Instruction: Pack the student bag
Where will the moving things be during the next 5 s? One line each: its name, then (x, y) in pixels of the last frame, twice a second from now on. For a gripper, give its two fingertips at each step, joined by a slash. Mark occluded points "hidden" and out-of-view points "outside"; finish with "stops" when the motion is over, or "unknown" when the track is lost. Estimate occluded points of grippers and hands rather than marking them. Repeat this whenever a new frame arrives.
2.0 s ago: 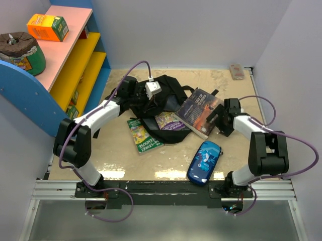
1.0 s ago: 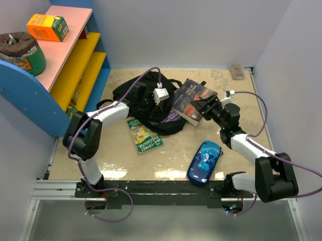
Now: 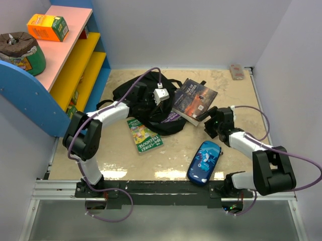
dark A Tale of Two Cities book: (195, 101) (194, 101) (194, 100) (197, 95) (185, 94) (192, 97) (183, 106) (167, 115) (163, 120) (161, 123) (160, 124)
robot's left gripper: (163, 112)/(163, 112) (163, 111)/(163, 111) (163, 110)/(163, 110) (161, 108)/(161, 108) (154, 93)/(154, 93) (152, 88)/(152, 88) (153, 92)/(153, 92) (152, 93)/(152, 93) (152, 94)/(152, 94) stops
robot's right gripper: (197, 117)/(205, 129) (195, 113)/(198, 125) (191, 114)/(193, 123) (199, 102)/(201, 104) (190, 95)/(194, 94) (192, 102)/(196, 101) (163, 115)/(166, 113) (146, 119)/(148, 117) (139, 130)/(144, 125) (177, 111)/(185, 110) (178, 125)/(188, 126)

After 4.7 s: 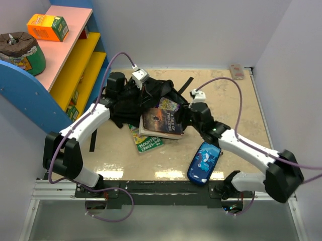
dark A Tale of Two Cities book: (161, 124) (160, 124) (157, 125) (156, 127) (159, 118) (158, 111) (156, 106) stops
robot's right gripper: (175, 114)/(184, 114) (176, 128)/(186, 130) (168, 131)/(174, 135) (171, 138)/(171, 139) (181, 119)/(181, 120) (189, 111)/(189, 112) (165, 110)/(166, 111) (154, 115)/(168, 116) (138, 162)/(150, 149) (135, 150)/(148, 138) (136, 154)/(147, 141)

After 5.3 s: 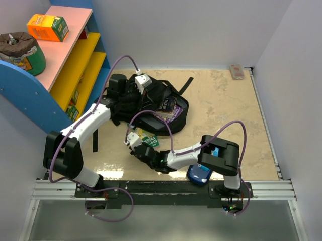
green Treehouse book: (142, 134) (145, 136) (147, 131) (168, 113) (170, 114) (170, 113) (166, 114) (165, 115) (170, 110) (168, 109) (167, 109)
robot's right gripper: (137, 147)/(138, 146) (143, 147)/(143, 146) (159, 133)/(160, 132) (180, 112)/(182, 111) (171, 112)/(173, 112) (163, 119)/(164, 119) (156, 124)/(157, 122) (157, 128)/(158, 127) (158, 116)/(158, 115) (161, 107)/(176, 97) (184, 92)/(184, 92)

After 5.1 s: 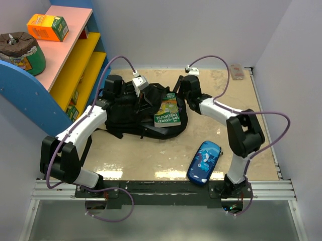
green Treehouse book: (167, 109) (167, 109) (163, 110) (158, 111) (158, 111) (158, 109) (157, 105) (157, 103) (158, 102) (160, 103) (160, 104)
robot's right gripper: (180, 91)/(180, 91) (177, 96)/(177, 96) (165, 96)/(165, 96) (180, 96)/(180, 96) (174, 127)/(174, 127) (168, 121)/(168, 121) (174, 101)/(175, 101) (157, 123)/(157, 123) (164, 110)/(165, 110) (179, 138)/(195, 144) (203, 150)/(217, 162)

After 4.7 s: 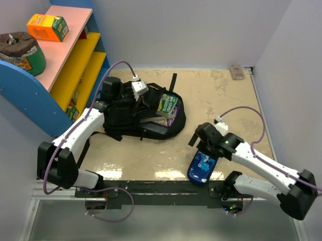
green Treehouse book: (160, 104) (160, 104) (160, 104) (160, 104) (160, 104) (160, 104) (158, 103) (155, 102) (152, 102) stops
purple book: (160, 113) (160, 113) (160, 113) (160, 113) (160, 113) (160, 113) (159, 112) (156, 111) (153, 110) stops
blue pencil case: (204, 163) (204, 163) (205, 163) (203, 162) (193, 153) (184, 144) (179, 141) (176, 136) stops
robot's right gripper: (191, 143)/(206, 152) (205, 153)/(218, 165) (200, 150)/(214, 163) (197, 155)/(212, 165) (181, 139)/(196, 147) (185, 134)/(199, 143) (180, 140)/(192, 149) (173, 132)/(181, 141) (169, 135)/(180, 139) (161, 128)/(174, 131) (169, 129)/(182, 134)

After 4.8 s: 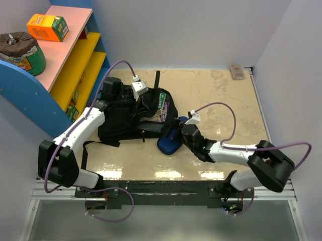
black backpack: (137, 112) (137, 112) (137, 112) (137, 112) (135, 112) (135, 113) (137, 114) (138, 115) (137, 117) (138, 117) (137, 120)
green Treehouse book: (151, 102) (151, 102) (151, 102) (151, 102) (149, 102) (150, 103) (151, 104) (153, 105) (154, 106) (155, 109) (156, 115)
purple book: (152, 110) (152, 110) (152, 110) (152, 110) (150, 110) hidden hidden hidden hidden (155, 117) (156, 123)
blue pencil case: (174, 135) (175, 135) (176, 136) (171, 140) (162, 141) (160, 134) (160, 124) (160, 115) (150, 119) hidden hidden
robot's left gripper: (149, 109)/(149, 109) (149, 109)/(149, 109) (149, 109)/(149, 109) (150, 109)/(150, 109) (151, 111)/(151, 111) (151, 111)/(151, 111) (150, 110)/(150, 110) (152, 111)/(152, 111) (154, 112)/(154, 112) (154, 114)/(154, 114) (151, 126)/(151, 126)
robot's right gripper: (162, 129)/(175, 133) (180, 133)/(193, 140) (184, 119)/(194, 127) (178, 123)/(187, 129) (167, 126)/(177, 130) (173, 130)/(176, 131) (184, 100)/(187, 102) (178, 105)/(182, 107) (147, 115)/(151, 116) (163, 106)/(171, 109) (174, 105)/(184, 106)

